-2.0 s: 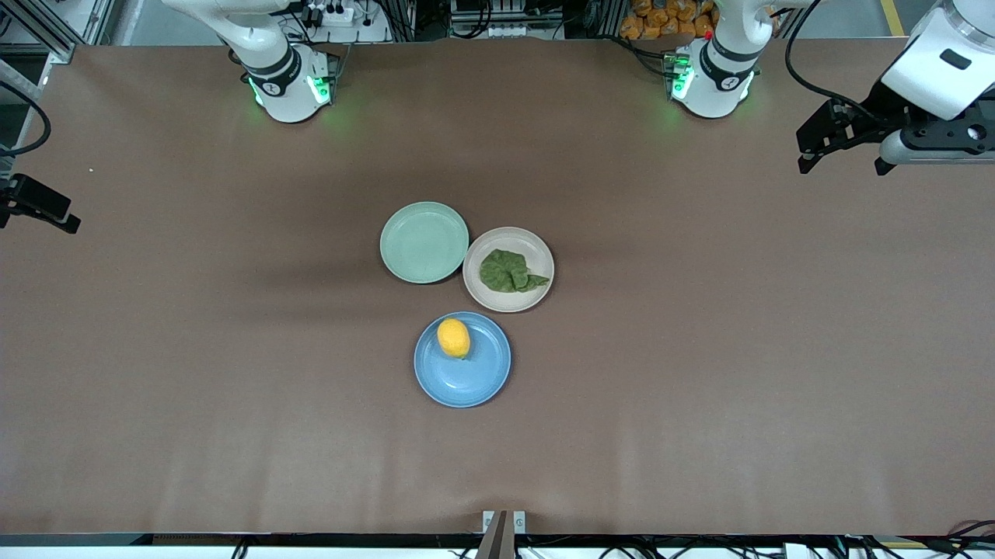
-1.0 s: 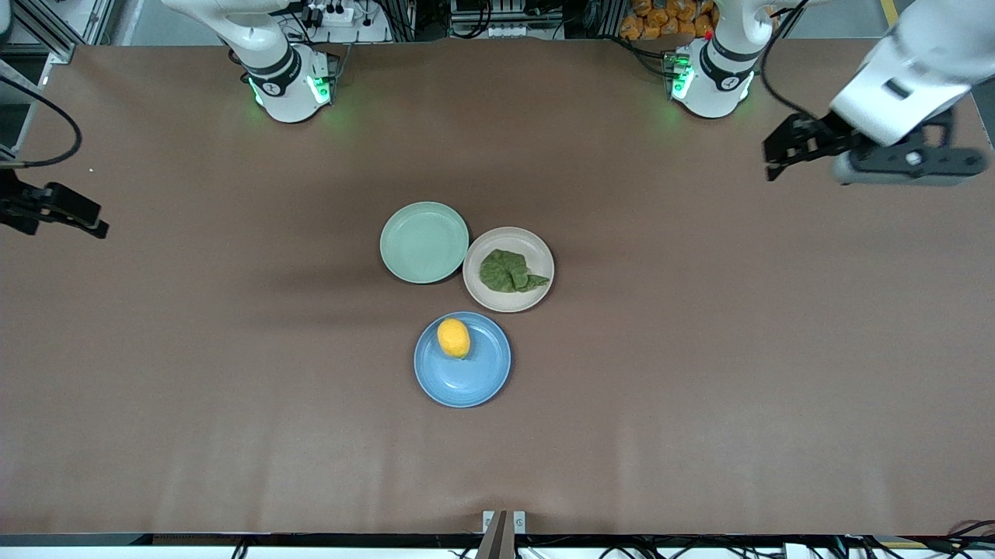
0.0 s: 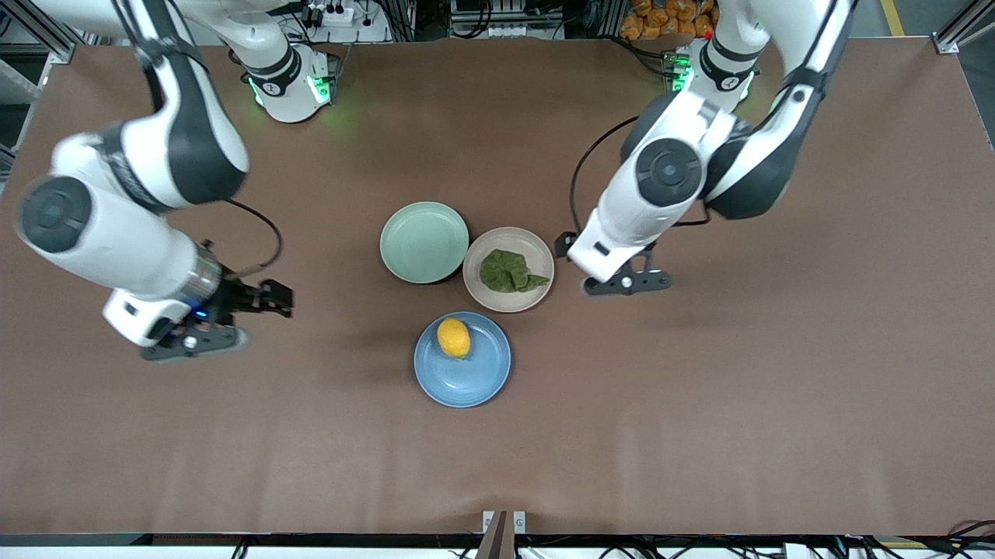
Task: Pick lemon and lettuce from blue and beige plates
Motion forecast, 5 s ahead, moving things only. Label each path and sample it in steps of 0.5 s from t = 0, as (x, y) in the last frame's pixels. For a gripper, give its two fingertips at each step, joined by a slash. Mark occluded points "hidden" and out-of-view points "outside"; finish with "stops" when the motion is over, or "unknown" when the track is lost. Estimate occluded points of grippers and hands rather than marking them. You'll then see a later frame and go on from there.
yellow lemon: (452, 337) (452, 337) (453, 337) (454, 339) (454, 339) (453, 338) (445, 335) (421, 337) (347, 345) (251, 333) (207, 325)
green lettuce leaf: (510, 272) (510, 272) (510, 272) (510, 272) hidden hidden hidden hidden hidden (597, 270) (659, 283)
robot's left gripper: (569, 258)/(618, 254) (511, 273)/(555, 265) (500, 280)/(540, 268) (497, 281)/(535, 269) (493, 286)/(530, 274) (497, 290)/(527, 279) (507, 288)/(511, 286) (513, 277)/(514, 277) (531, 267)/(532, 267) (600, 287)/(601, 287) (670, 306)/(671, 305)
robot's right gripper: (235, 322)/(288, 313) (337, 347)/(384, 338) (394, 346)/(438, 339) (417, 348)/(459, 341) (432, 341)/(472, 336) (439, 342)/(467, 338) (432, 339)/(461, 336) (415, 338)/(445, 336) (333, 342)/(366, 339) (236, 329)/(271, 325) (188, 320)/(222, 314)

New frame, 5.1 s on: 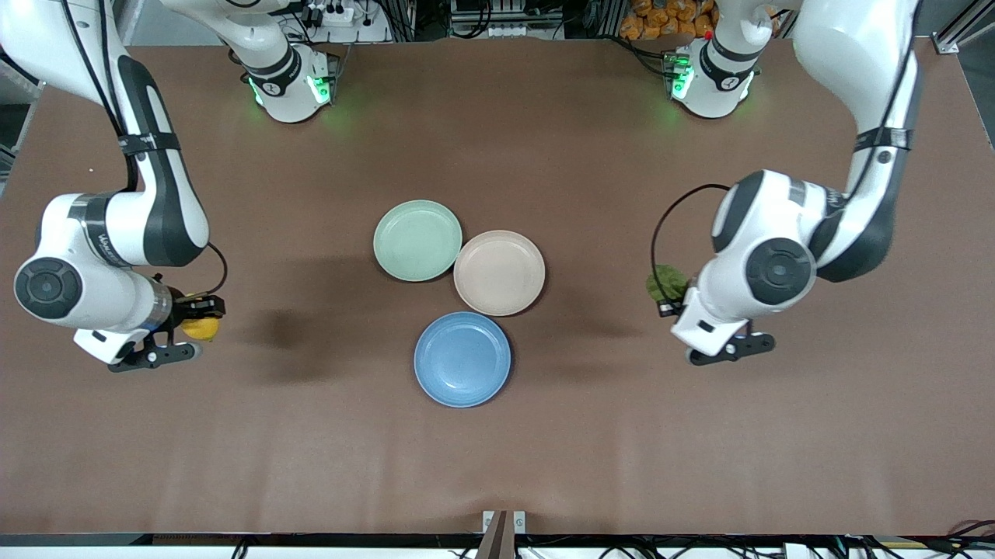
yellow lemon: (199, 323) (212, 319) (229, 312) stops
green lettuce leaf: (672, 286) (709, 294) (689, 329) stops
robot's left gripper: (682, 309)/(683, 308) (721, 317)/(724, 317) (712, 322)/(747, 320) (696, 313)/(743, 309) (701, 283)/(748, 276) (704, 263)/(752, 257) (721, 271)/(772, 264) (743, 246)/(802, 241) (756, 217)/(819, 213) (764, 198)/(830, 199) (766, 193)/(834, 196)
robot's right gripper: (182, 319)/(216, 313) (196, 318)/(227, 312) (215, 312)/(244, 306) (210, 310)/(246, 304) (182, 300)/(225, 293) (127, 287)/(178, 280) (69, 277)/(130, 270) (36, 255)/(106, 250) outside/(74, 223) outside/(68, 218) outside/(68, 217)

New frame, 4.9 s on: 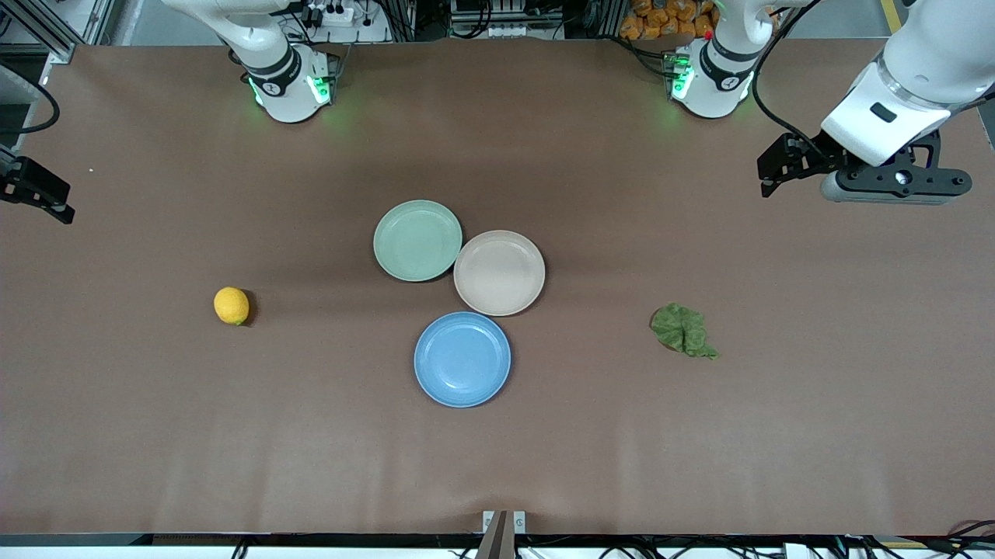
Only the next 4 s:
robot's right gripper: outside/(68, 218) outside/(71, 217) (0, 217)/(74, 214) (1, 216)/(75, 213) (1, 216)/(75, 213) (1, 216)/(75, 213) (7, 210)/(80, 207) (13, 202)/(80, 200) (11, 200)/(78, 199)

